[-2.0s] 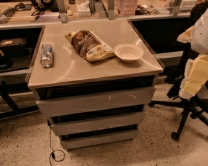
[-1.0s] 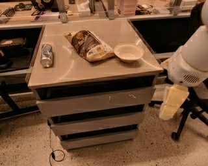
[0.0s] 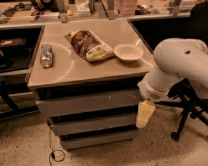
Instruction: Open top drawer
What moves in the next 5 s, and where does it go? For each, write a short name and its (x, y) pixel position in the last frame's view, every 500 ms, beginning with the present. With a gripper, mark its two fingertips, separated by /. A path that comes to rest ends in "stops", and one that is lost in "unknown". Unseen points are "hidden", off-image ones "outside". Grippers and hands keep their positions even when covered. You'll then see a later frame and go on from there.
gray top drawer: (97, 97) (97, 97) (97, 97) (97, 97) (97, 97) (97, 97) (97, 98) (97, 100) (97, 103) (97, 105) (97, 106)
robot gripper with yellow fingers: (140, 126)/(139, 86) (134, 125)/(134, 89) (130, 123)/(131, 90) (128, 121)/(130, 90) (127, 120)/(129, 91) (127, 120)/(128, 92) (128, 124)/(128, 99) (128, 119)/(128, 106) (128, 116)/(129, 110) stops

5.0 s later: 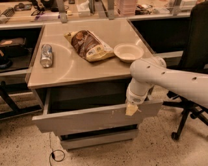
gray top drawer: (97, 106) (97, 107) (98, 109) (98, 111) (98, 112) (98, 113) (98, 115) (98, 115) (98, 115) (99, 117) (99, 118)
robot gripper with yellow fingers: (129, 115)/(129, 111) (130, 118)/(130, 114) (132, 122)/(132, 117) (134, 125)/(134, 120) (135, 127)/(135, 122) (136, 129)/(136, 124) (138, 132)/(138, 127) (138, 132)/(138, 127) (138, 133)/(138, 129) (140, 137)/(140, 132) (142, 139)/(141, 134)

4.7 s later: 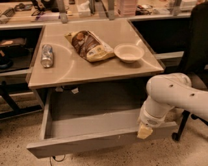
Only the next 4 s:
gray top drawer: (99, 118) (99, 119) (99, 120) (99, 121) (100, 122) (100, 123) (100, 124) (100, 126) (101, 129)
robot gripper with yellow fingers: (141, 138)/(141, 133) (142, 140)/(142, 135) (143, 141)/(143, 136) (144, 143)/(144, 138) (145, 145)/(145, 140) (146, 148)/(146, 143) (147, 151)/(147, 146) (149, 155)/(148, 150) (151, 162)/(150, 157)

